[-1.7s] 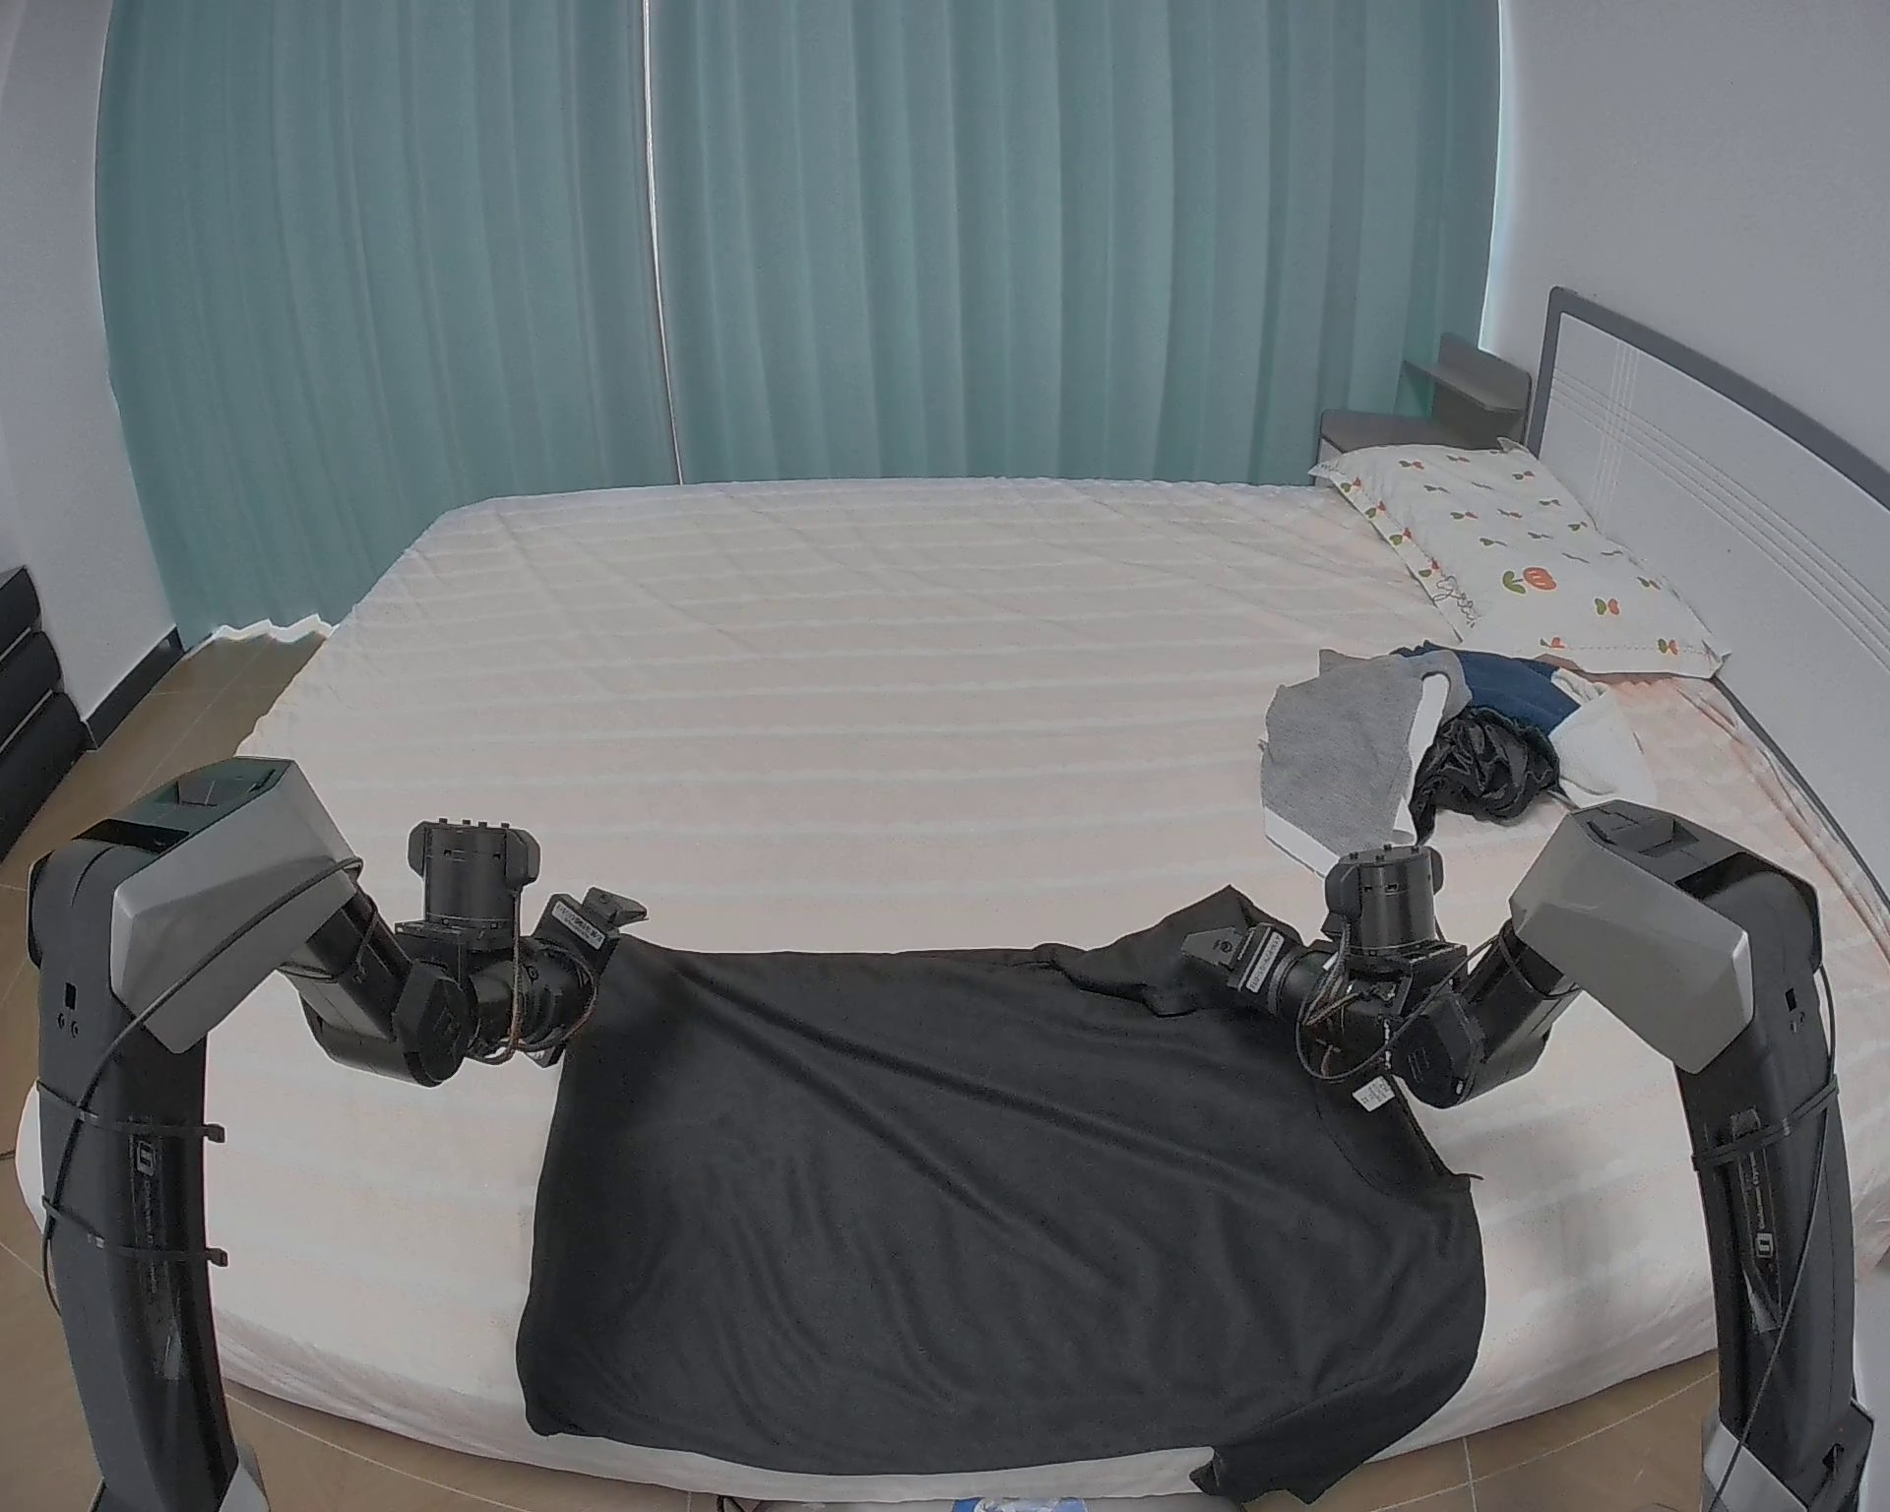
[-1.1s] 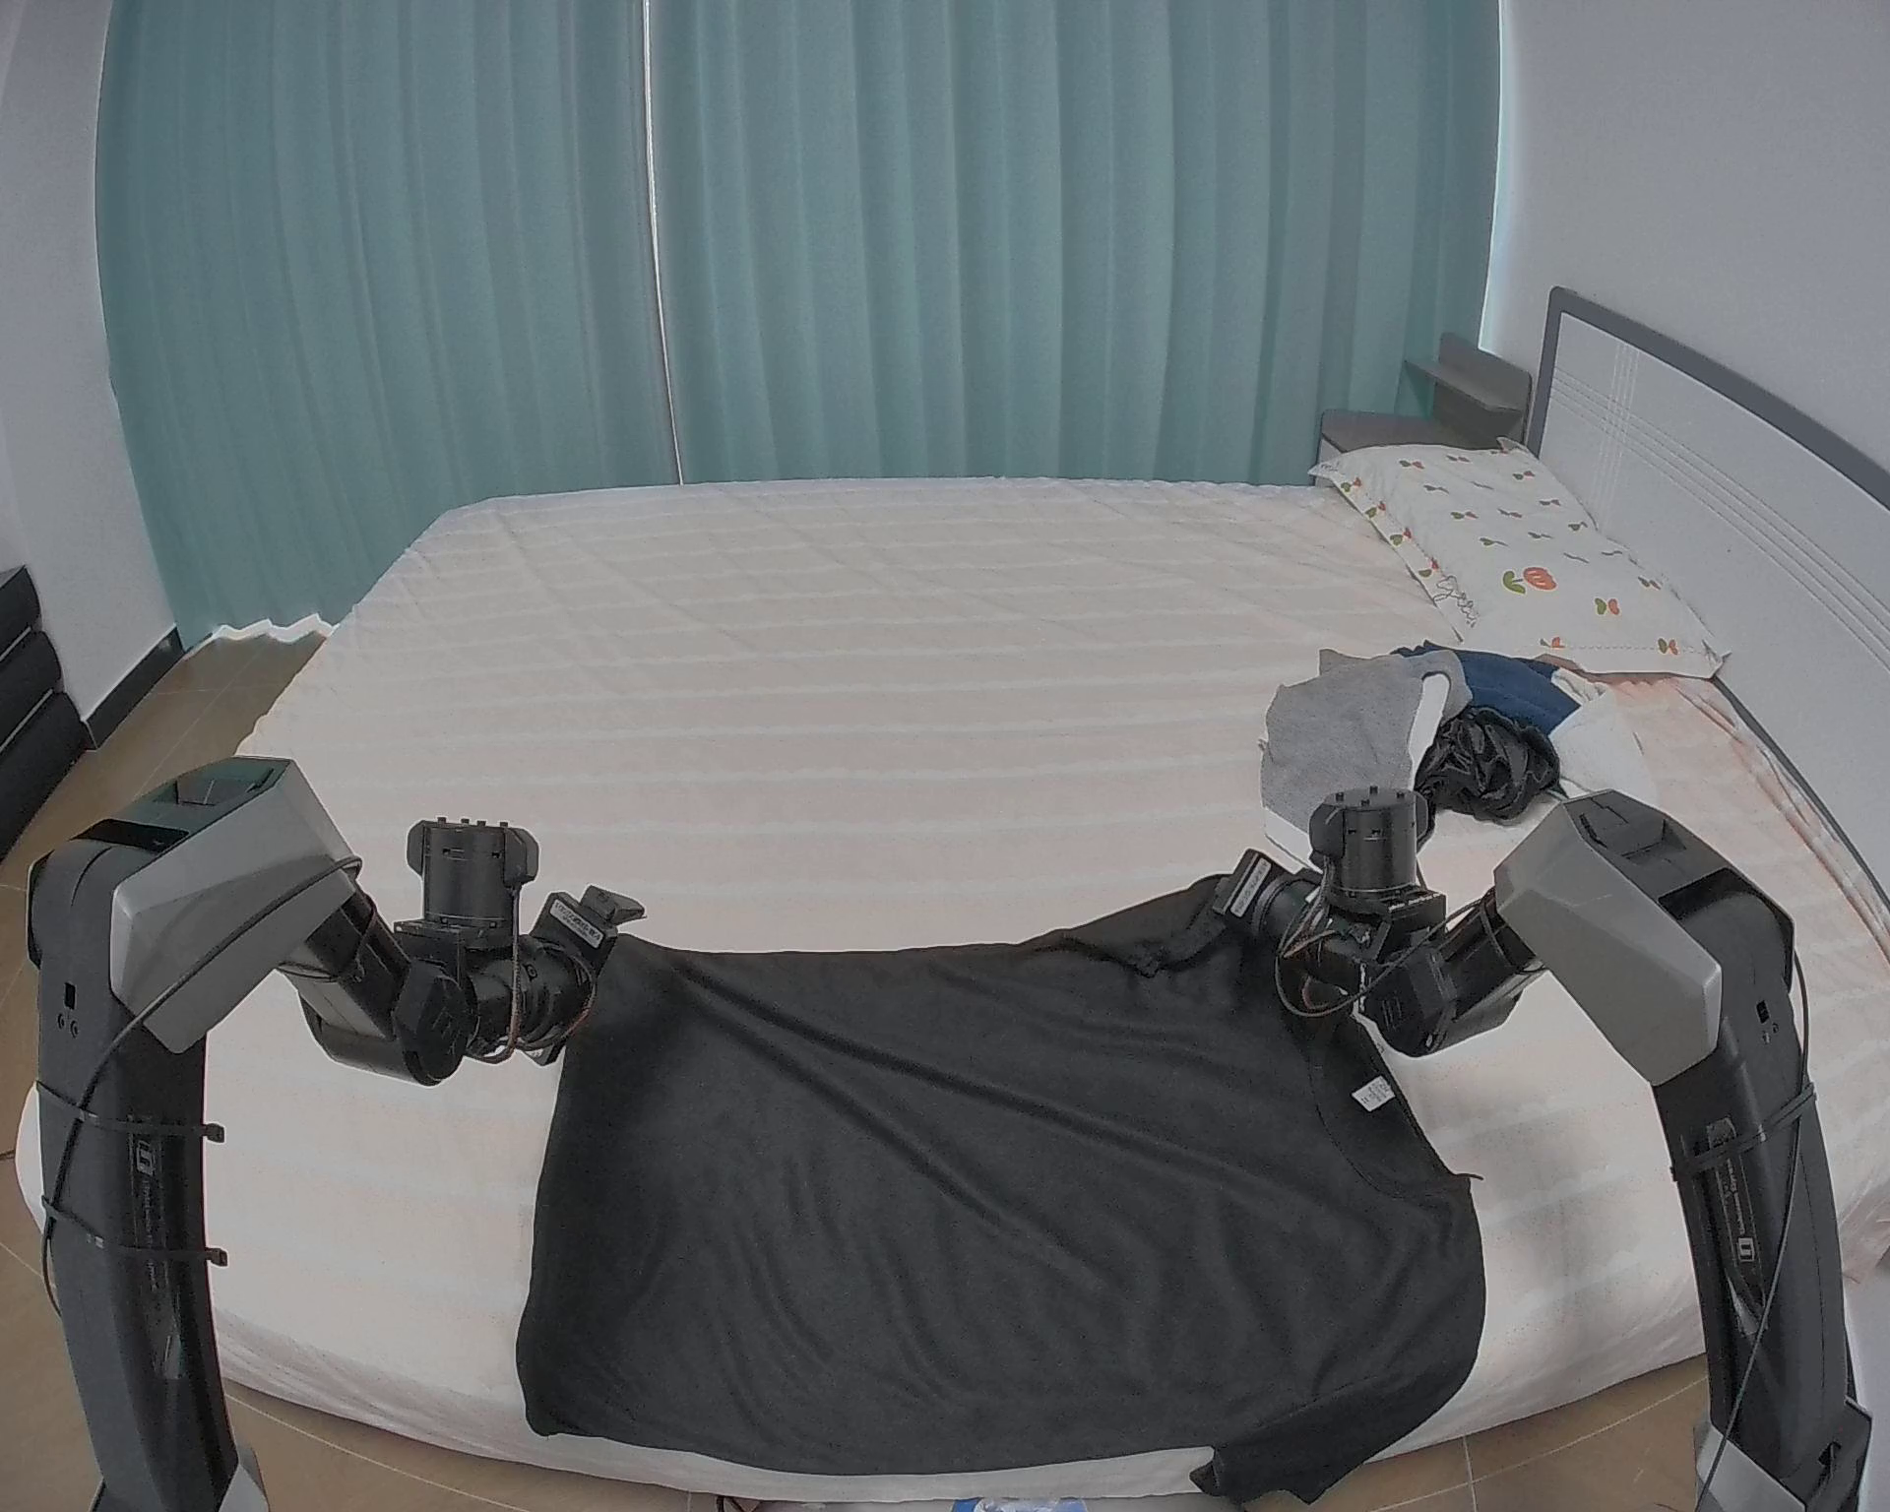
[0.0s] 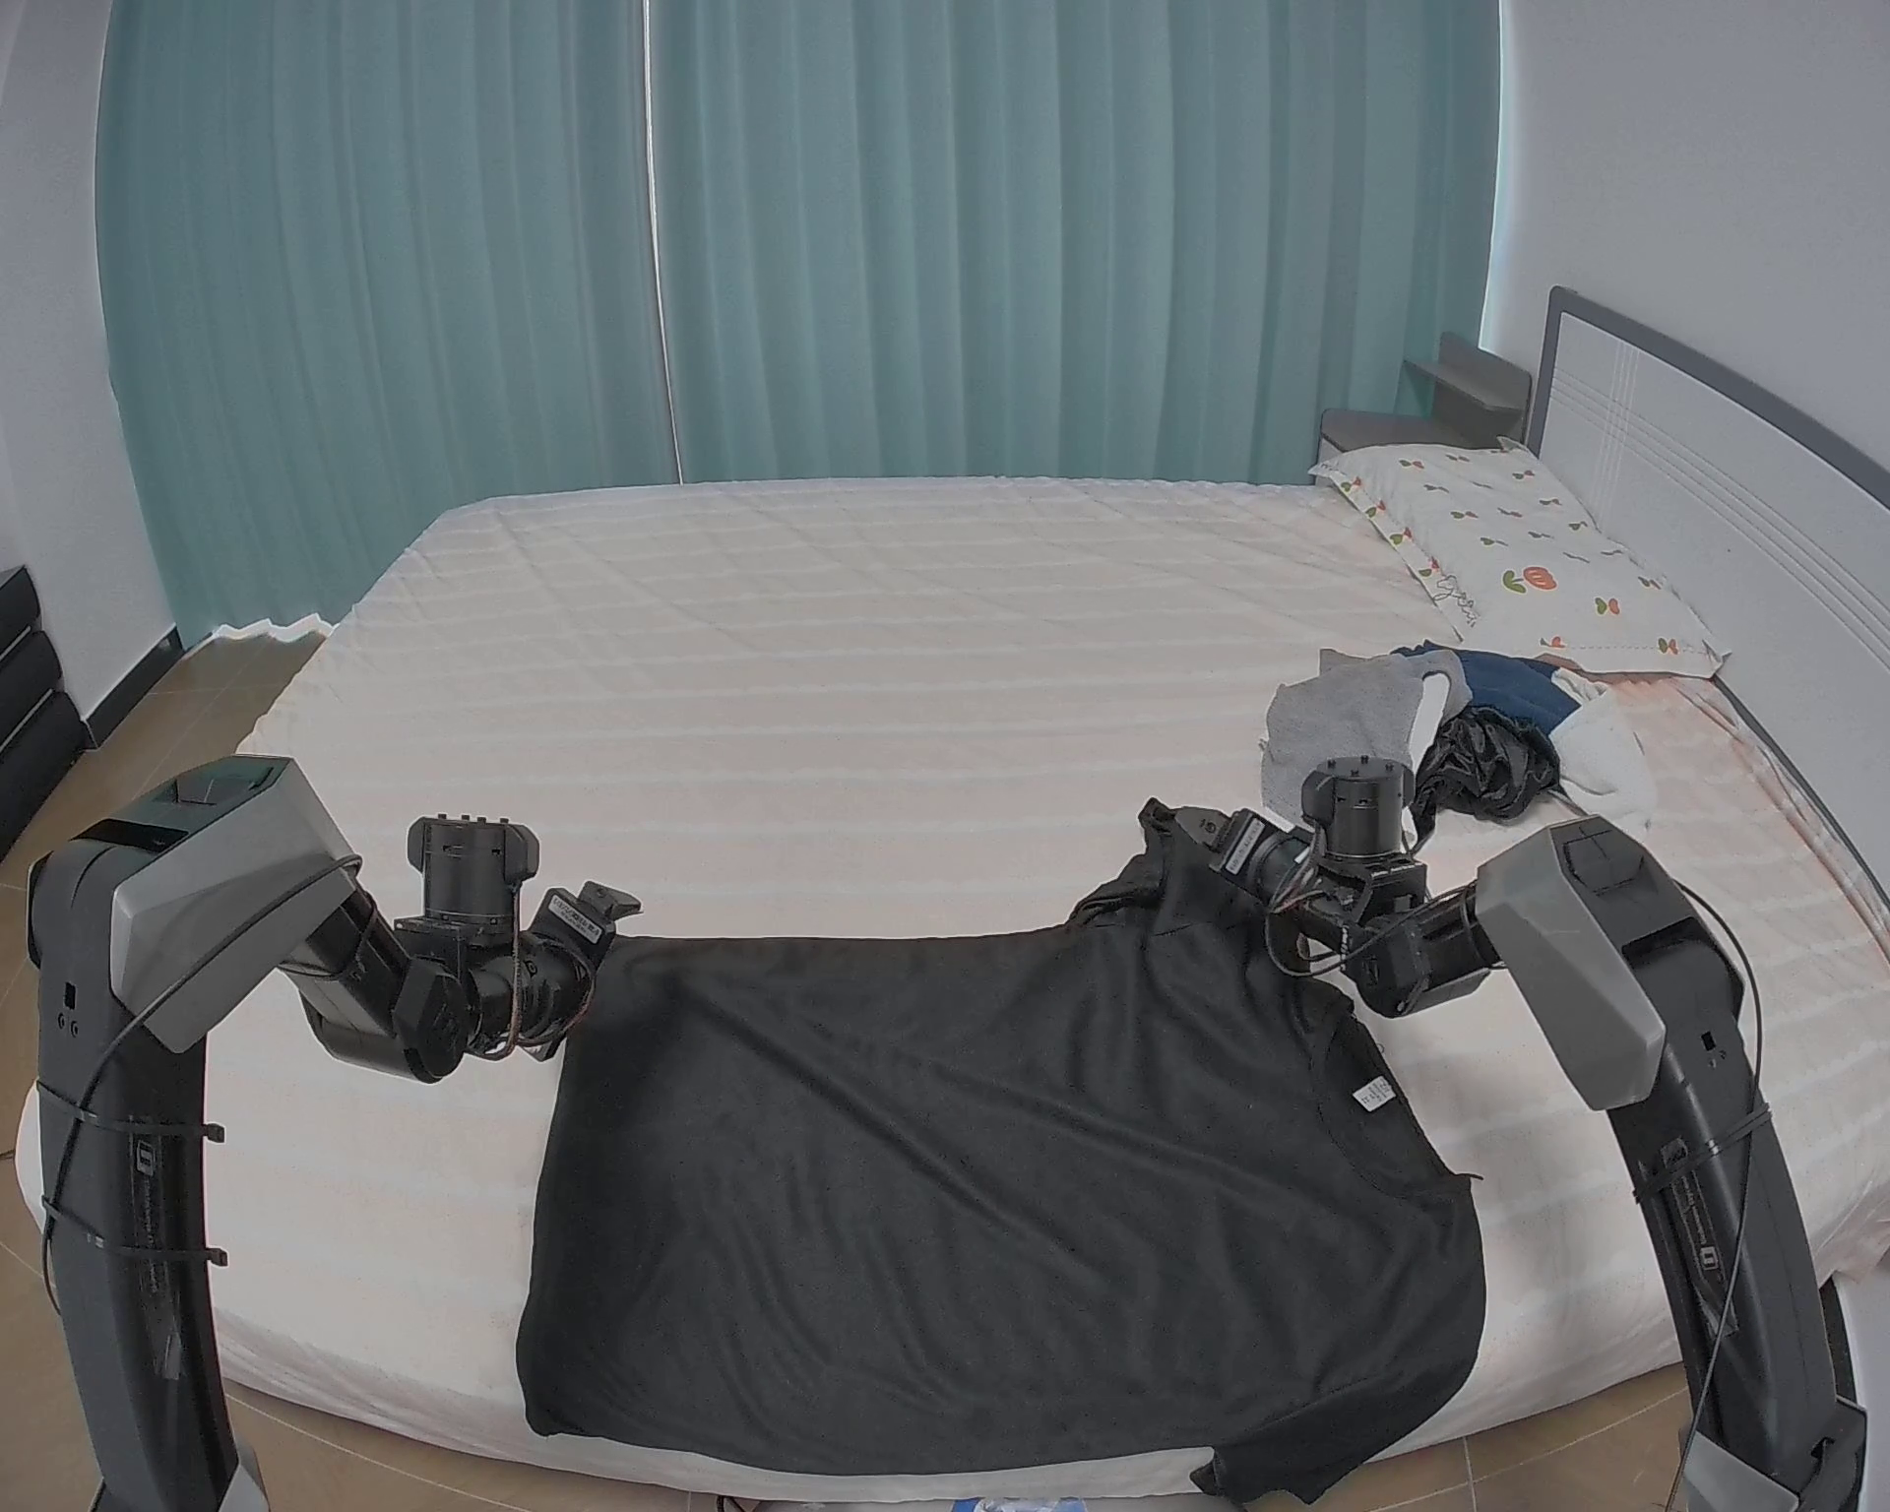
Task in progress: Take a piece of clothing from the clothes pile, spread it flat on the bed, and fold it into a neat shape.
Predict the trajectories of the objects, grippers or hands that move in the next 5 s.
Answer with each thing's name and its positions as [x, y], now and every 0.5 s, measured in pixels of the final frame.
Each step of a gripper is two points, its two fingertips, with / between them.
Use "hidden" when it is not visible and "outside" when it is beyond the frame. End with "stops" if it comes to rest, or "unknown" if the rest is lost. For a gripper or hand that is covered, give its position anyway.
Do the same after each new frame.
robot's left gripper: [581, 1010]/[635, 906] [581, 1009]/[635, 905] [581, 1008]/[636, 904] [569, 977]/[622, 873] [556, 961]/[616, 861] [566, 945]/[624, 849] [567, 962]/[626, 868] [569, 972]/[632, 883] [577, 972]/[644, 887] [600, 934]/[604, 929] [571, 908]/[575, 903]
robot's right gripper: [1203, 805]/[1283, 857] [1237, 846]/[1316, 896] [1264, 885]/[1282, 896] [1300, 852]/[1304, 855] [1265, 856]/[1328, 898] [1205, 877]/[1290, 923] [1270, 893]/[1276, 896] [1304, 863]/[1309, 866] [1302, 868]/[1306, 870] [1303, 869]/[1307, 872] [1315, 828]/[1319, 831]

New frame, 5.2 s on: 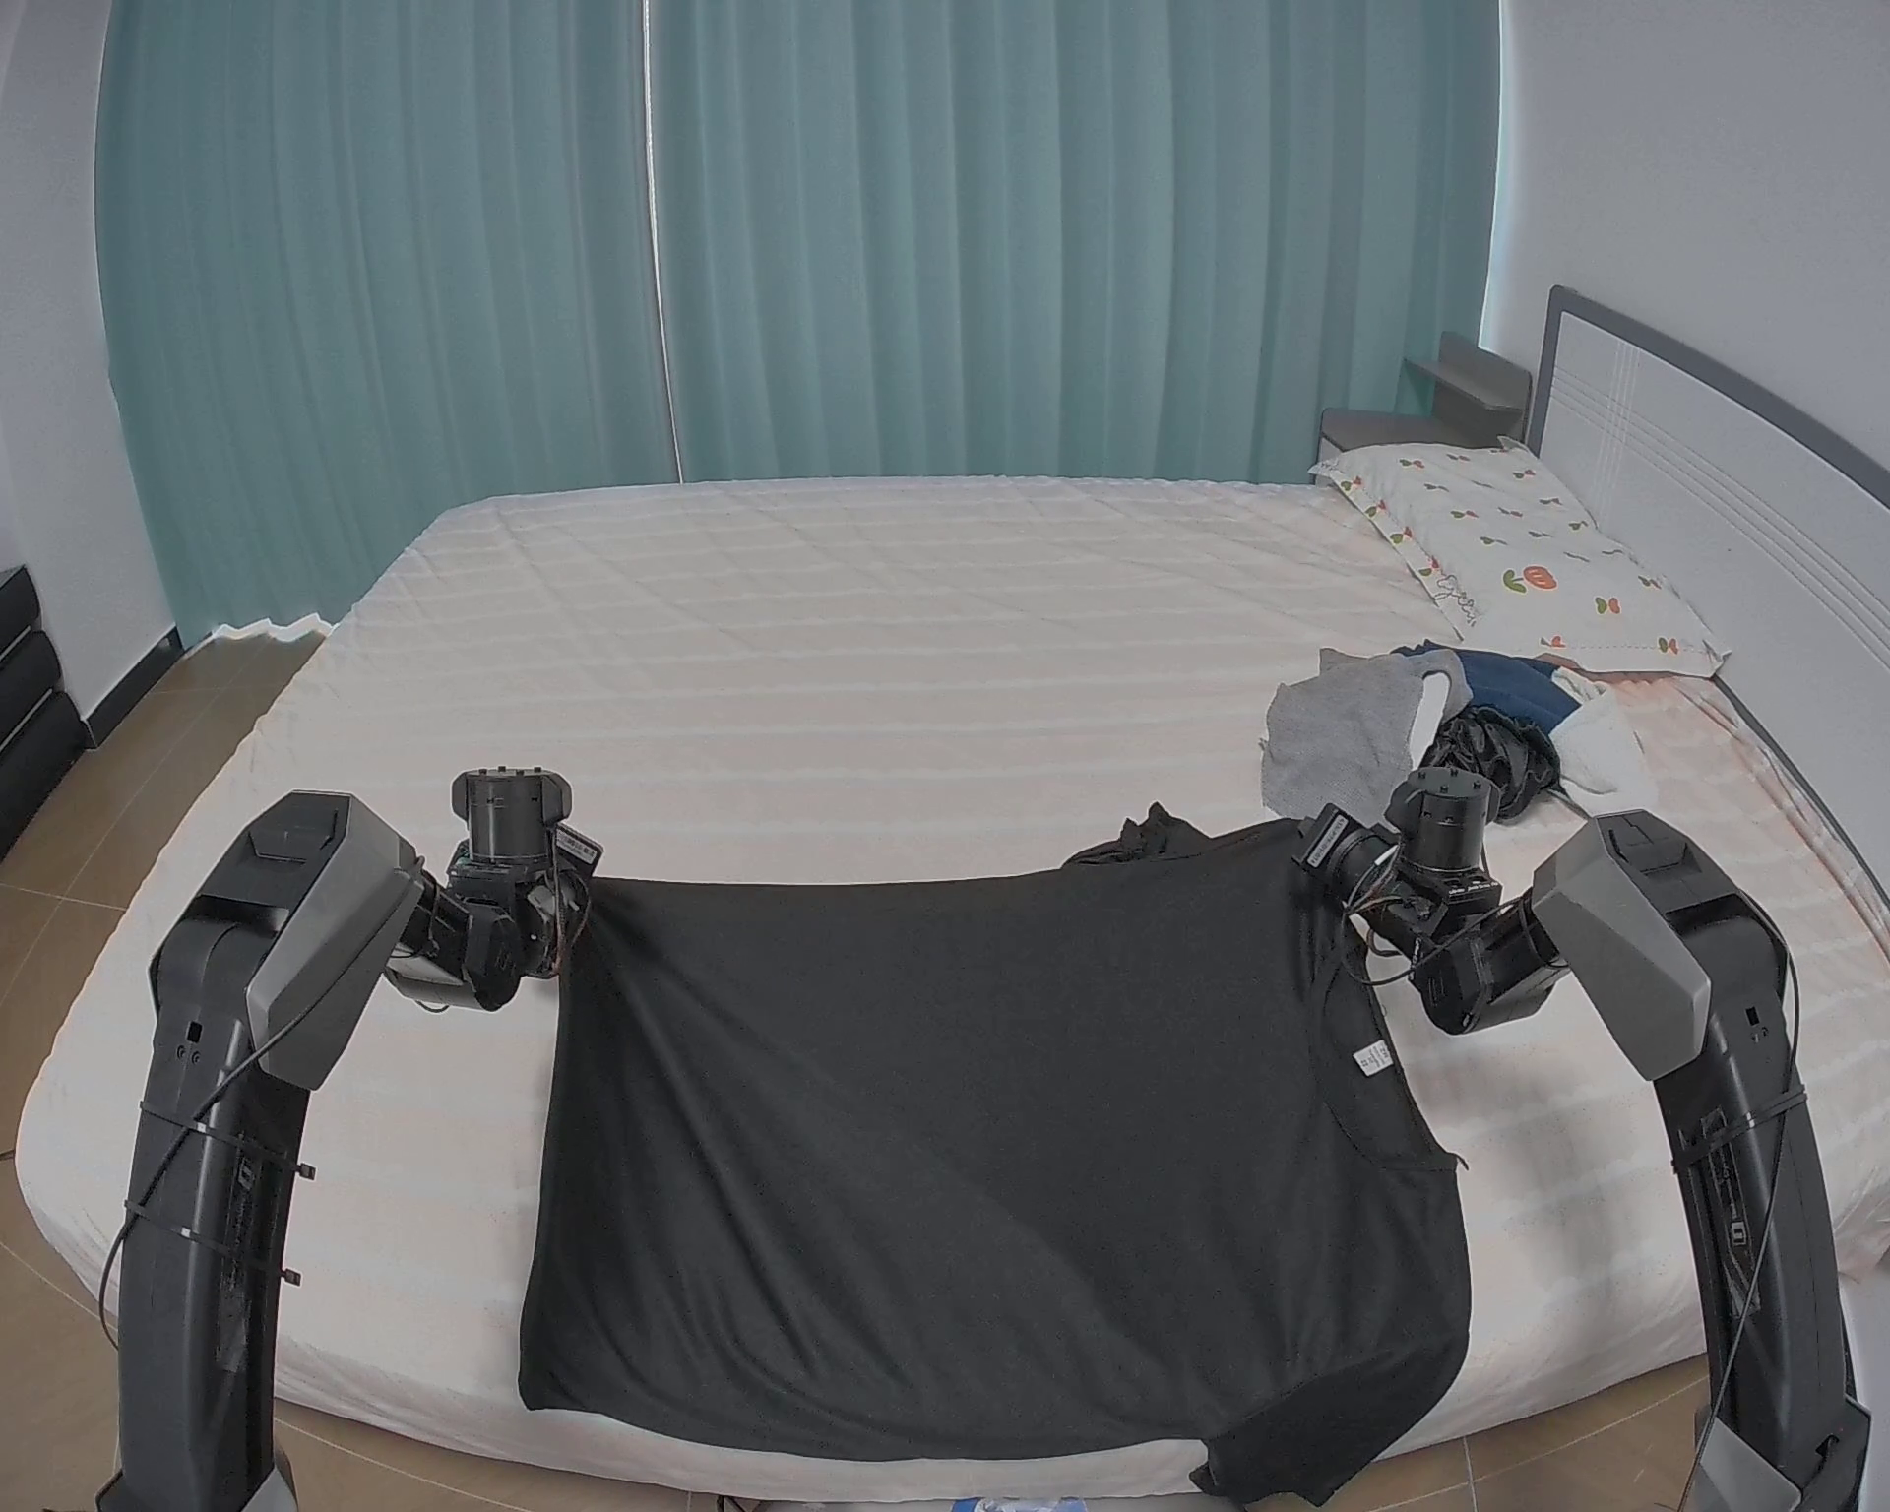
black T-shirt: [1001, 1149] [995, 1128] [992, 1146] [992, 1150] [992, 1155] [992, 1155] [992, 1113] [992, 1062] stops
robot's left gripper: [557, 877]/[560, 871] [556, 876]/[558, 871] [560, 890]/[563, 885] [545, 925]/[584, 856] [529, 942]/[581, 845] [529, 1031]/[594, 929] [549, 1147]/[620, 1042] [537, 1191]/[621, 1100] [538, 1223]/[640, 1162] [530, 1223]/[639, 1200] [545, 1253]/[654, 1234]
robot's right gripper: [1317, 815]/[1321, 818] [1318, 779]/[1322, 782] [1302, 826]/[1306, 829] [1258, 831]/[1334, 872] [1294, 875]/[1373, 922] [1366, 996]/[1448, 1045] [1403, 1092]/[1477, 1138] [1407, 1137]/[1476, 1182] [1400, 1144]/[1465, 1199] stops

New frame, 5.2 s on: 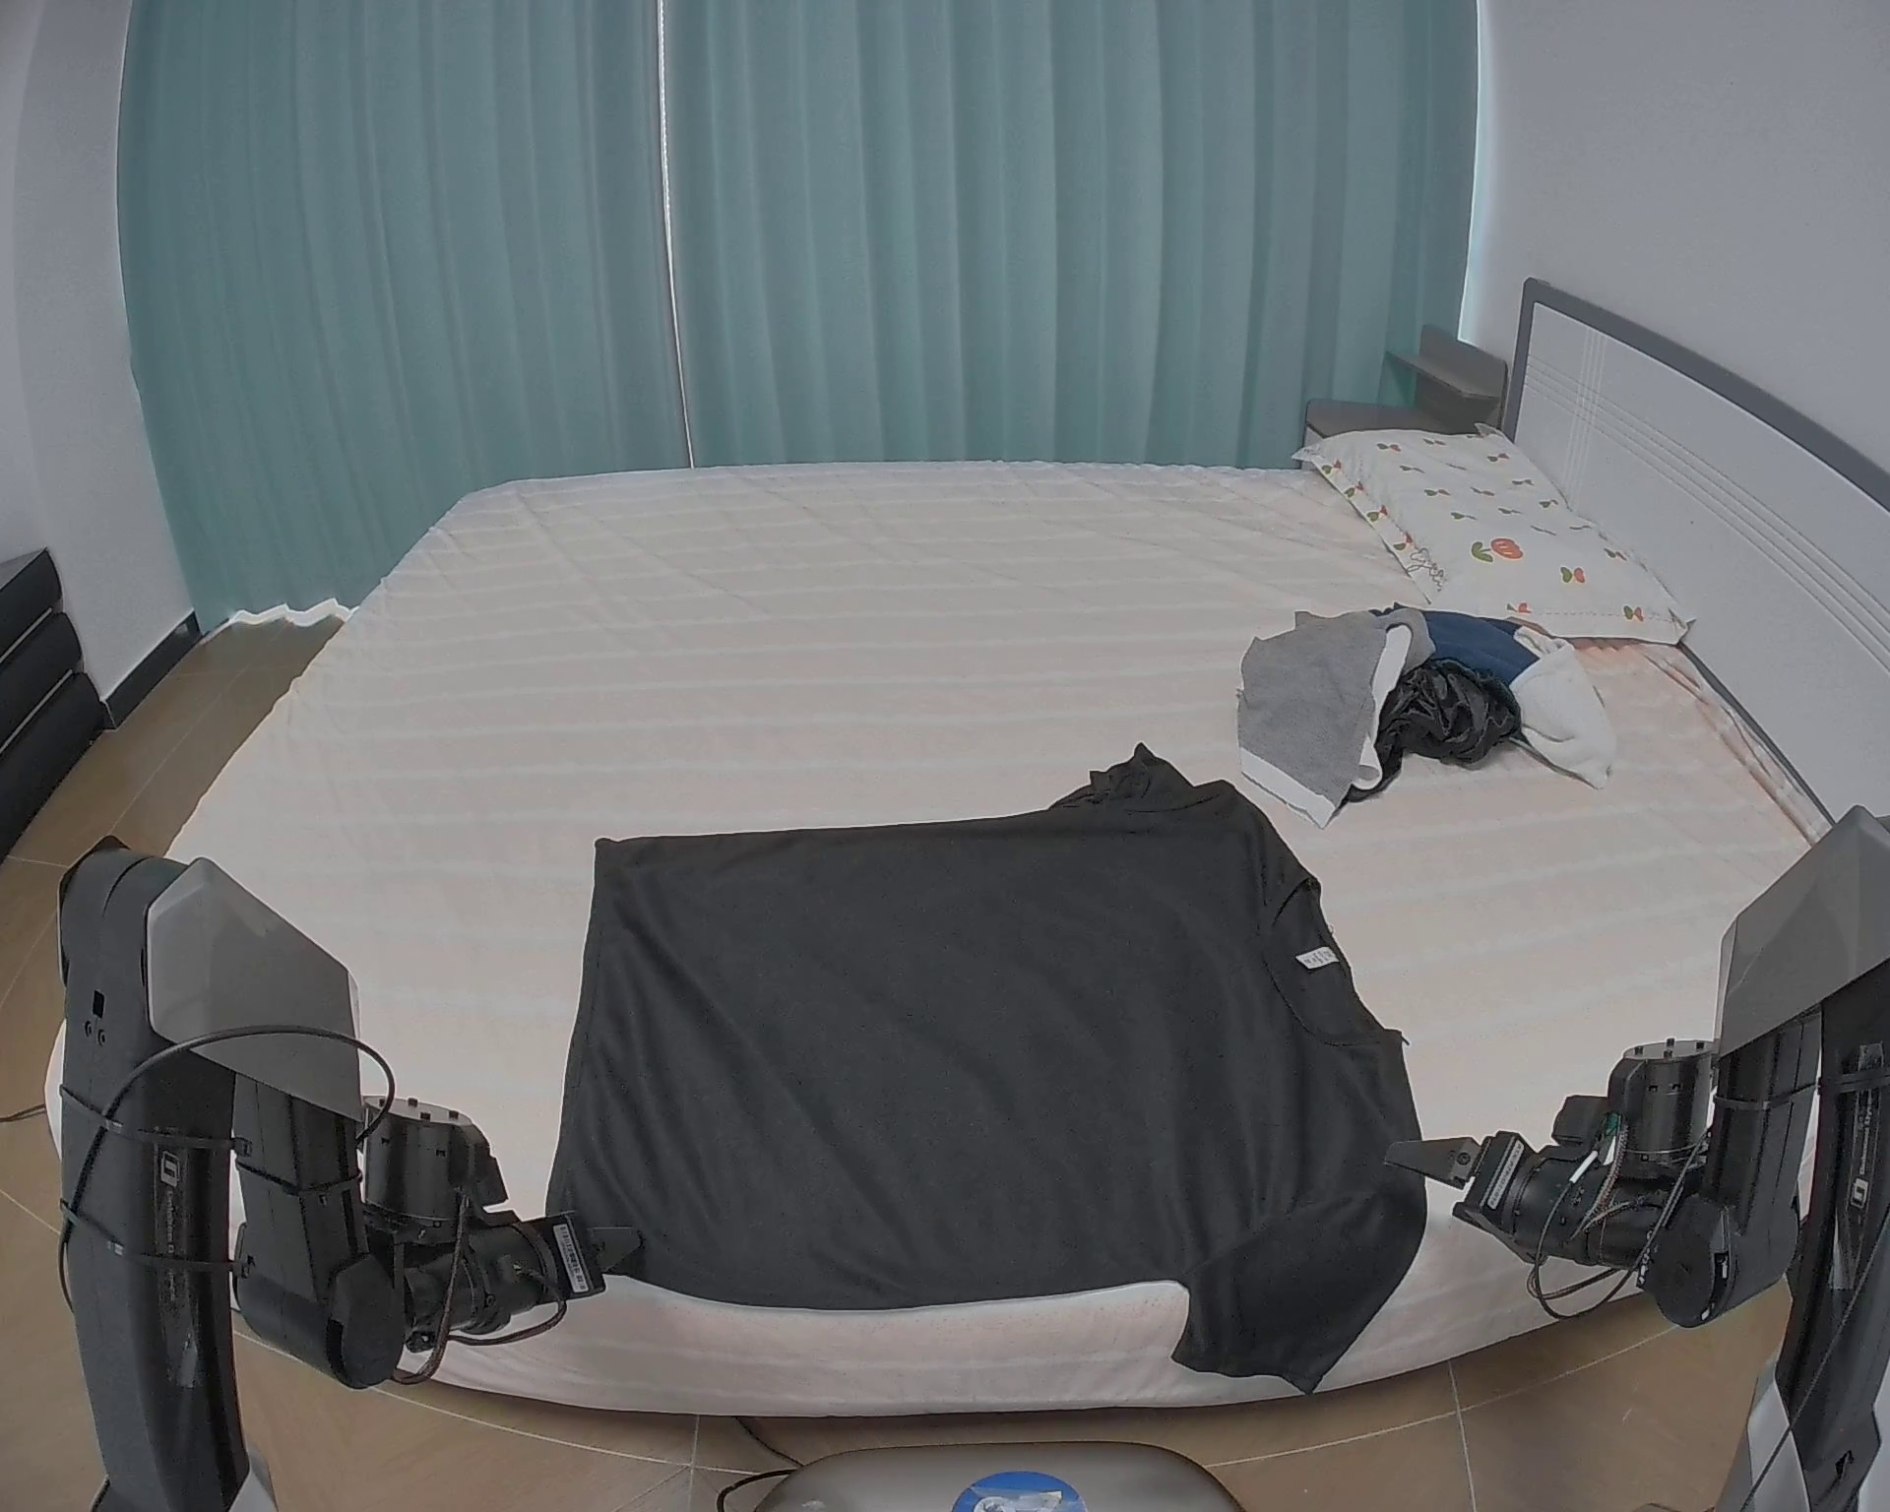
robot's left gripper: [558, 1249]/[636, 1234] [569, 1261]/[576, 1260] [565, 1263]/[571, 1261] [566, 1257]/[572, 1254] [565, 1233]/[570, 1229] [565, 1230]/[570, 1226] [566, 1230]/[571, 1227] [566, 1231]/[571, 1227] [567, 1230]/[572, 1227] [566, 1227]/[572, 1224] [555, 1217]/[560, 1213]
robot's right gripper: [1396, 1145]/[1460, 1199] [1397, 1148]/[1461, 1201] [1366, 1138]/[1433, 1187] [1369, 1126]/[1420, 1156] [1396, 1064]/[1400, 1066] [1391, 1024]/[1410, 1037] [1393, 1105]/[1463, 1136] [1346, 1189]/[1422, 1199] [1335, 1182]/[1403, 1193] [1394, 1203]/[1398, 1203] [1428, 1235]/[1431, 1236]

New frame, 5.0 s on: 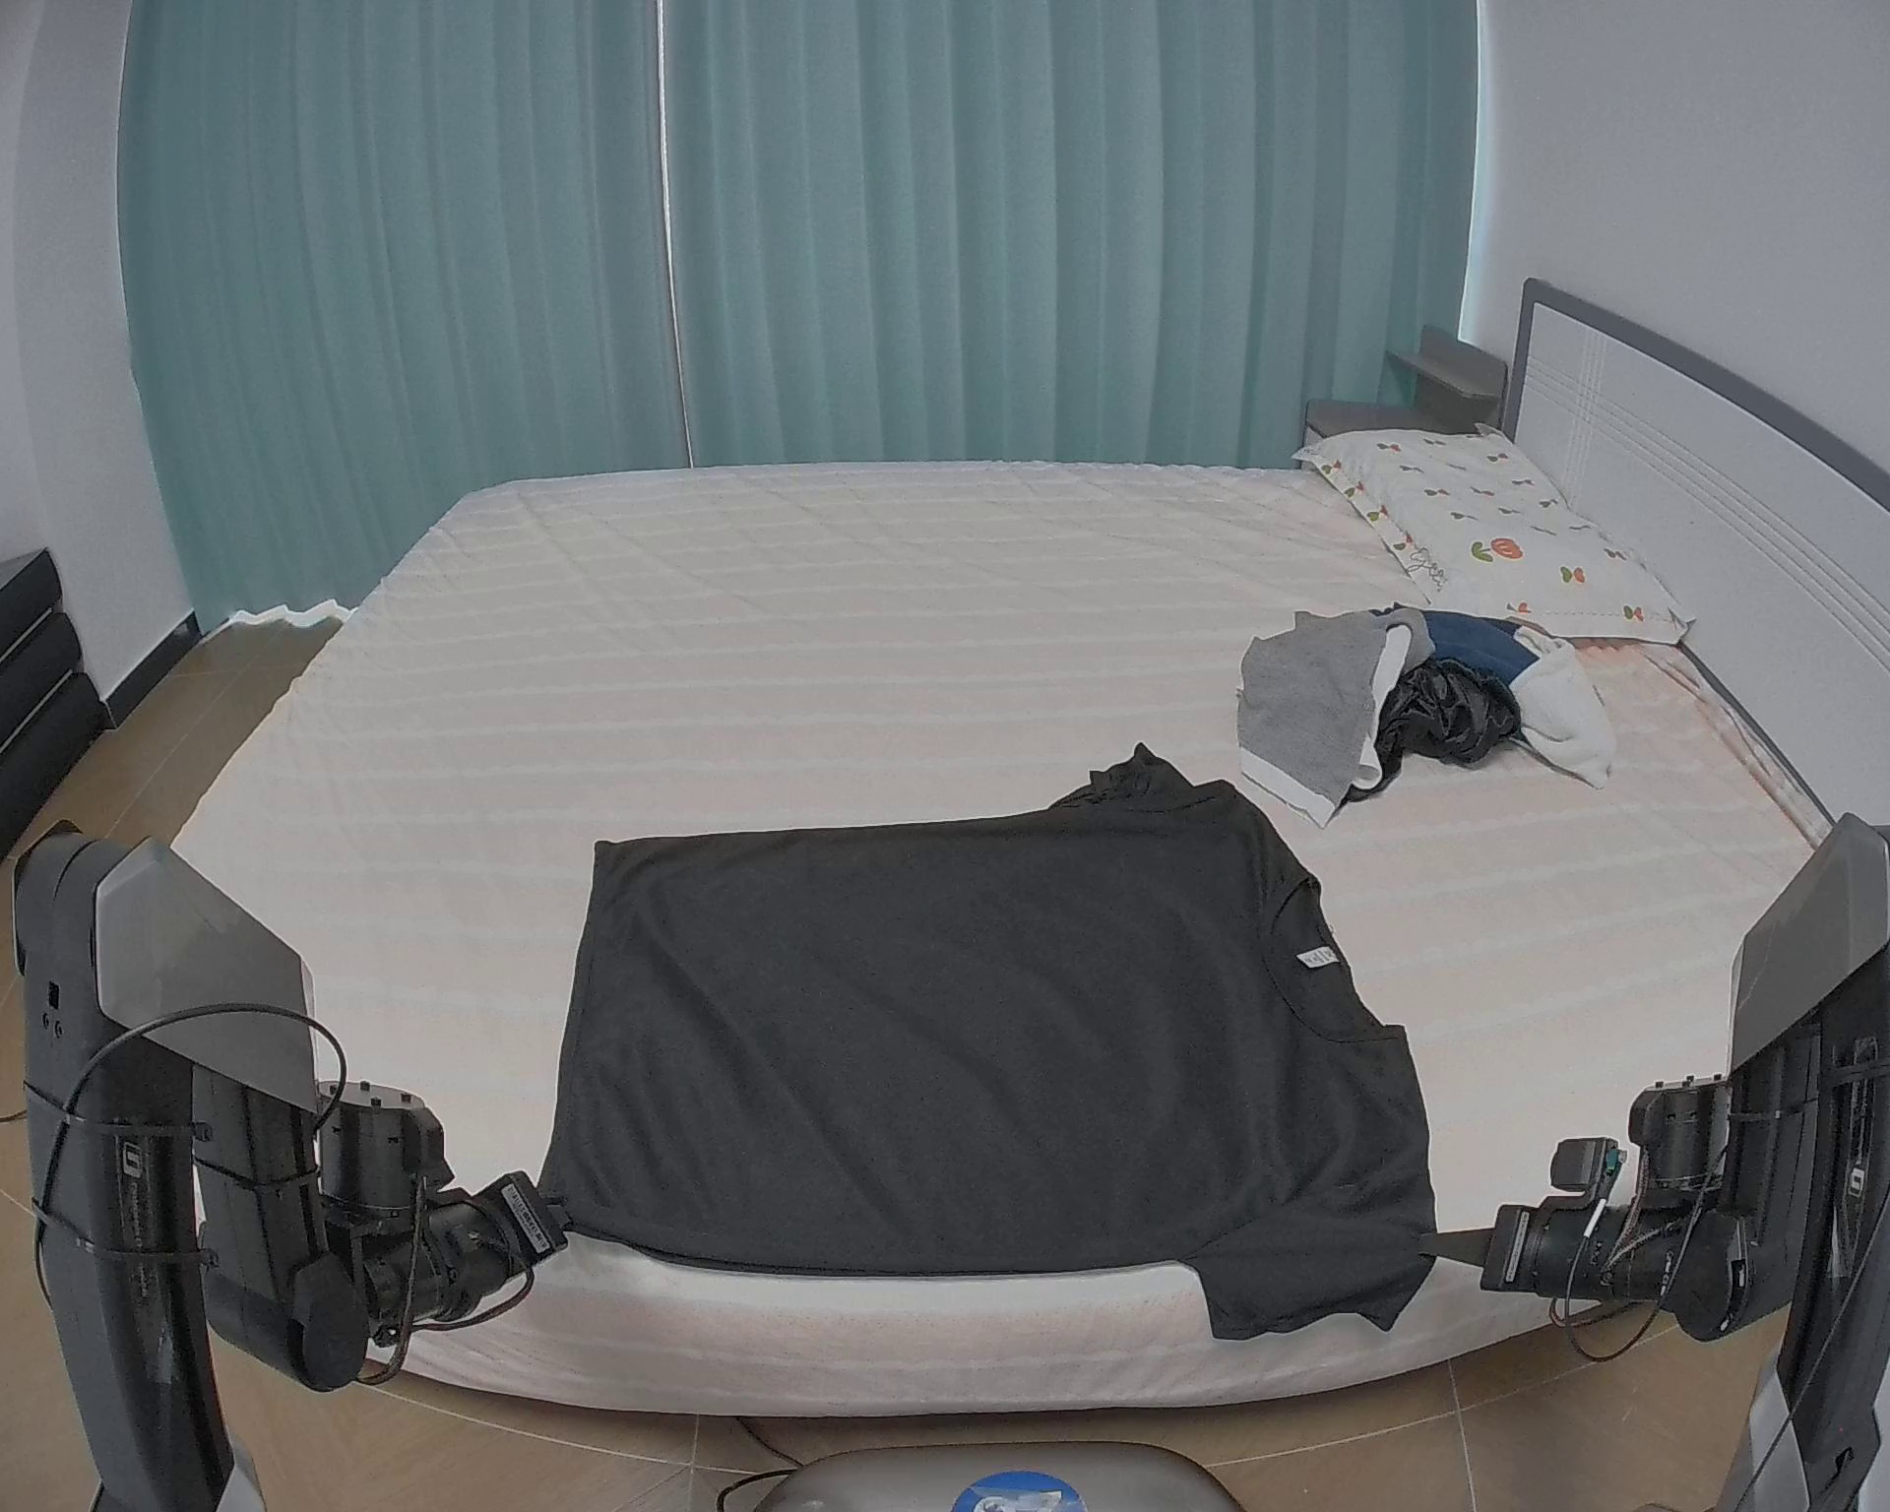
black T-shirt: [989, 1045] [985, 1056] [981, 1067] [977, 1094] [973, 1125] [972, 1118] [972, 1101] [965, 1075] [961, 1065] stops
robot's left gripper: [555, 1217]/[560, 1213] [522, 1228]/[529, 1225] [502, 1243]/[509, 1242] [482, 1286]/[490, 1285] [469, 1350]/[476, 1351] [458, 1366]/[466, 1367] [452, 1244]/[459, 1242] [459, 1155]/[465, 1151] [466, 1130]/[471, 1126] [491, 1108]/[496, 1103] [502, 1096]/[507, 1091]
robot's right gripper: [1428, 1235]/[1431, 1236] [1439, 1251]/[1443, 1251] [1445, 1308]/[1449, 1307] [1452, 1323]/[1456, 1321] [1455, 1349]/[1459, 1347] [1458, 1362]/[1462, 1360] [1461, 1289]/[1465, 1287] [1451, 1172]/[1454, 1171] [1434, 1138]/[1438, 1138] [1426, 1087]/[1430, 1088] [1404, 1089]/[1408, 1090]

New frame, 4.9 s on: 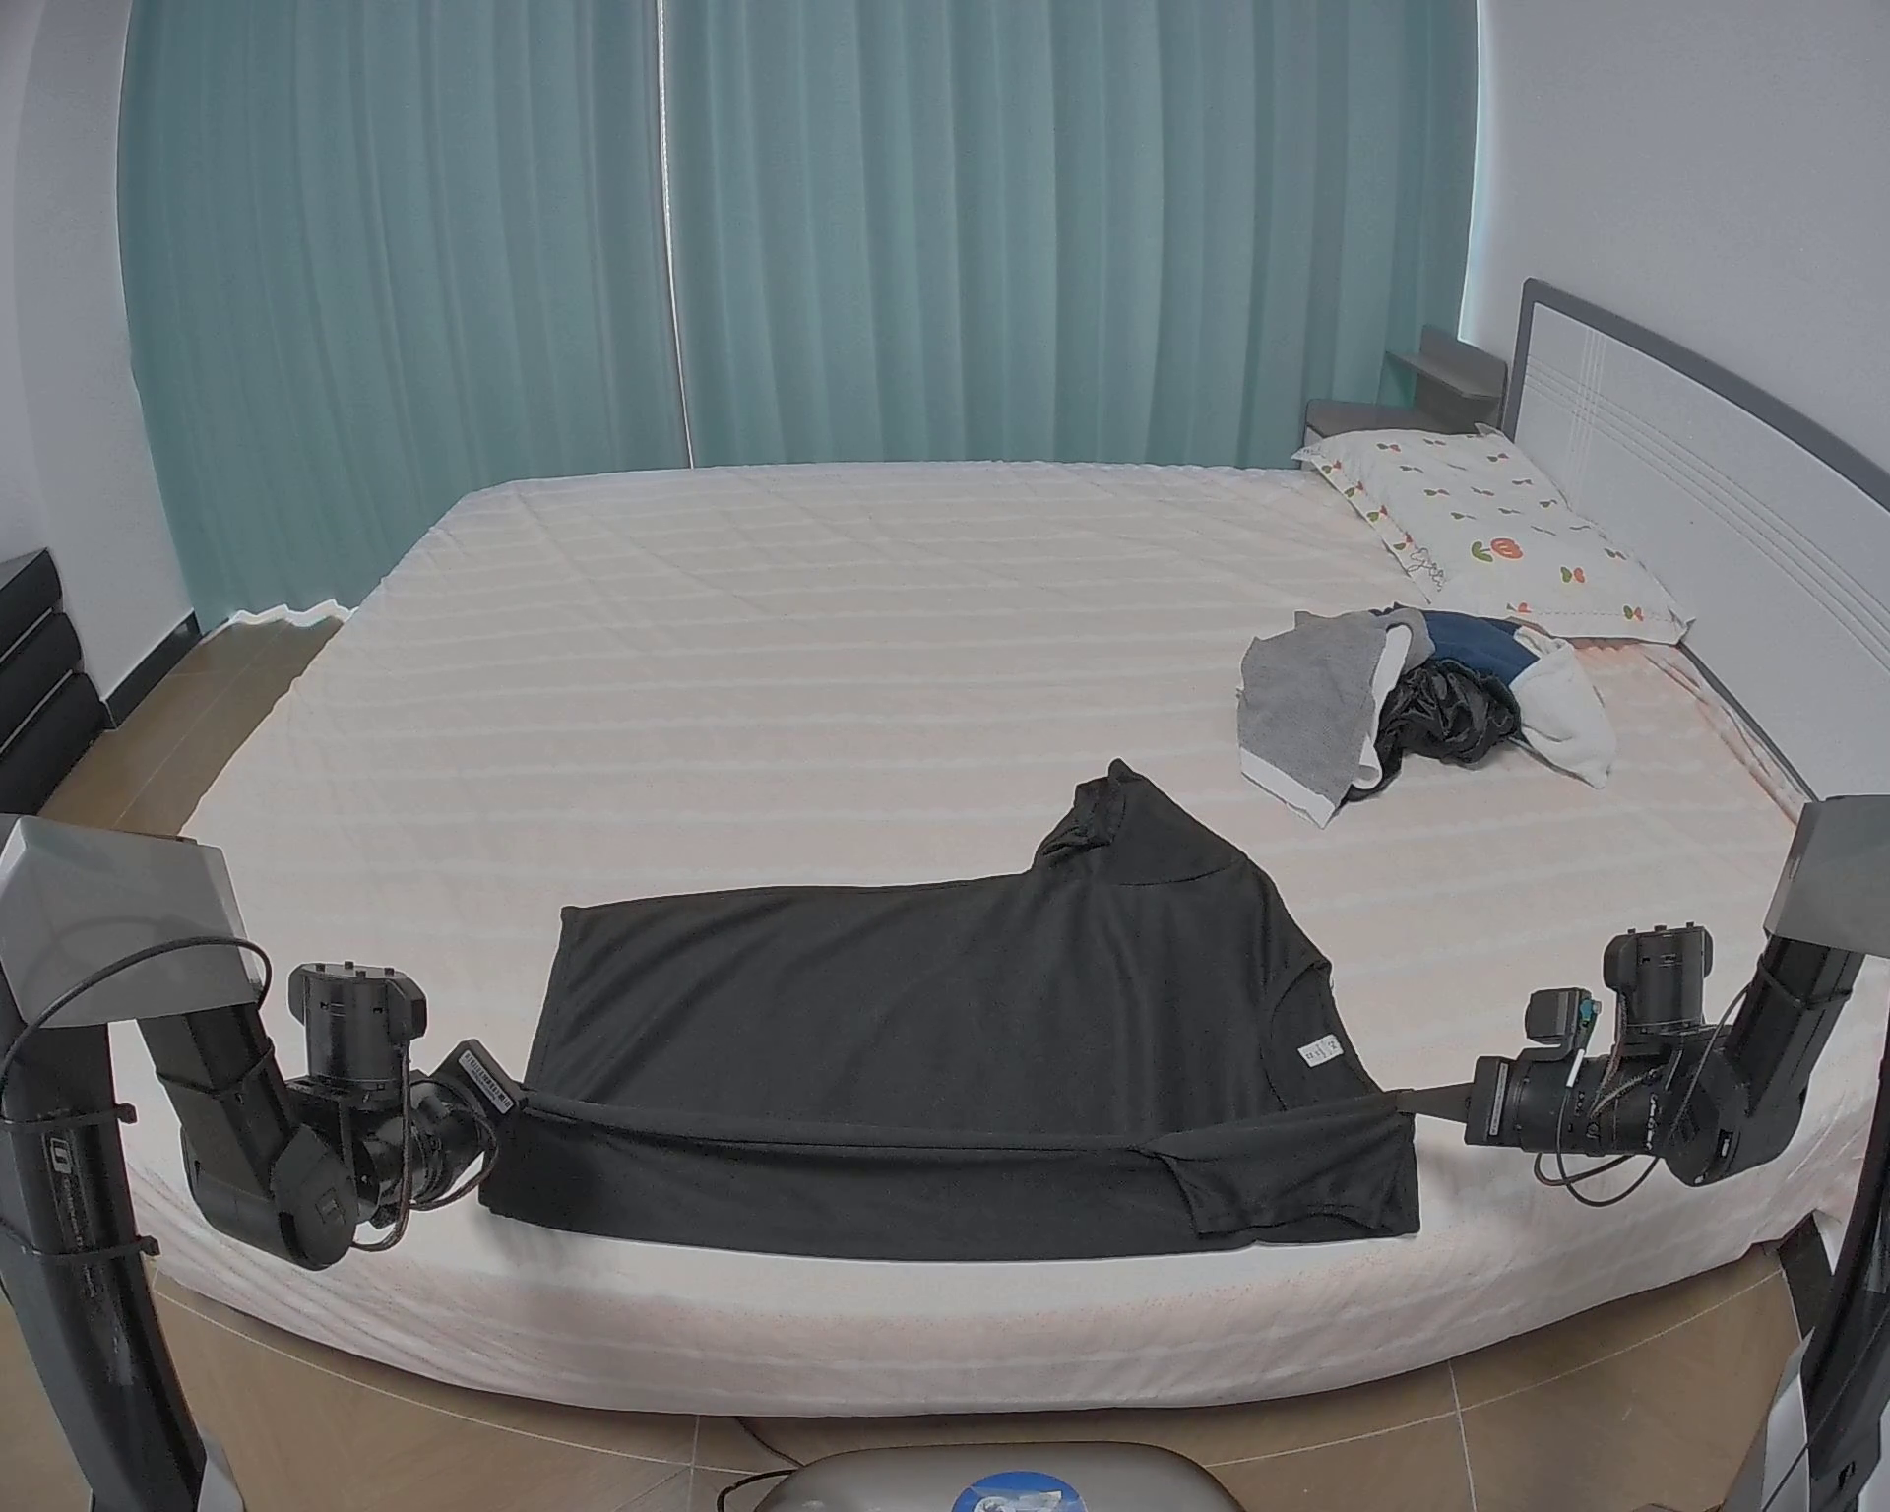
robot's left gripper: [499, 1099]/[504, 1094] [517, 1096]/[522, 1090] [529, 1111]/[534, 1106] [499, 1138]/[563, 1044] [478, 1075]/[526, 969] [521, 1098]/[580, 999] [535, 1073]/[555, 1044] [531, 1058]/[534, 1052] stops
robot's right gripper: [1408, 1091]/[1412, 1091] [1390, 1086]/[1393, 1087] [1365, 1102]/[1369, 1104] [1330, 1093]/[1394, 1119] [1377, 1016]/[1427, 1061] [1399, 1009]/[1447, 1055] [1399, 1011]/[1447, 1057] [1403, 1008]/[1452, 1054] [1333, 1029]/[1391, 1068] [1299, 1047]/[1362, 1082] [1285, 1072]/[1350, 1098]

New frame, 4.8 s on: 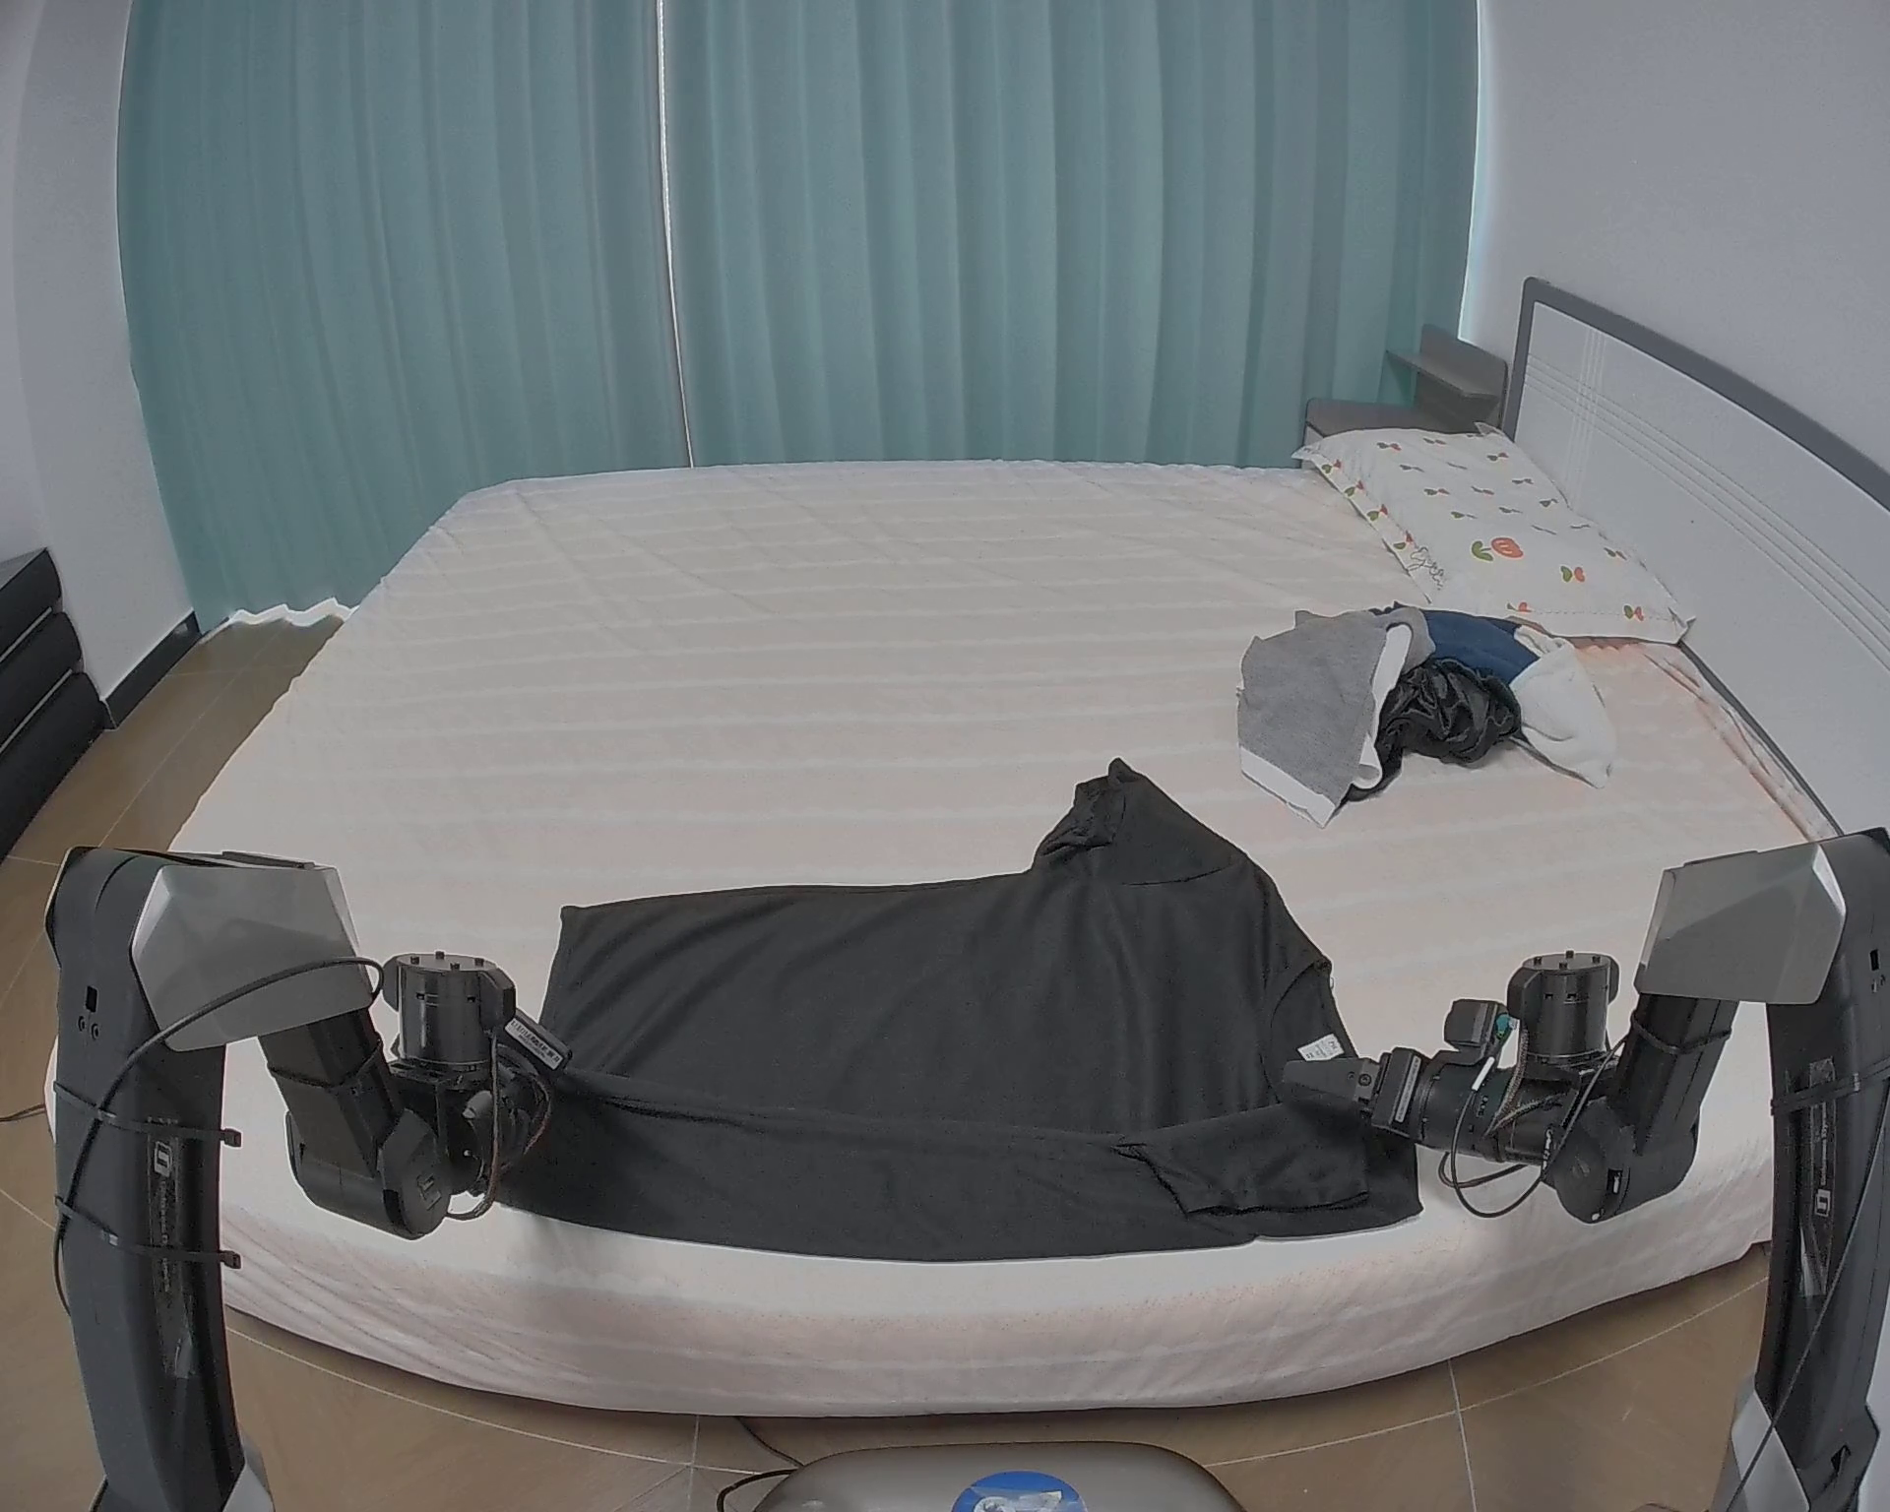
robot's left gripper: [529, 1063]/[533, 1058] [529, 1062]/[533, 1057] [520, 1064]/[523, 1059] [513, 1069]/[516, 1063] [492, 1100]/[541, 1032] [466, 1111]/[528, 1018] [470, 1113]/[519, 1011] [481, 1135]/[531, 1031] stops
robot's right gripper: [1293, 1059]/[1359, 1089] [1319, 1081]/[1325, 1083] [1342, 1038]/[1346, 1039] [1344, 1024]/[1347, 1026] [1323, 1029]/[1347, 1042] [1326, 979]/[1390, 1029] [1333, 938]/[1398, 1018] [1273, 1033]/[1340, 1125] [1242, 1069]/[1322, 1146] [1228, 1078]/[1310, 1152] [1253, 1099]/[1279, 1123]

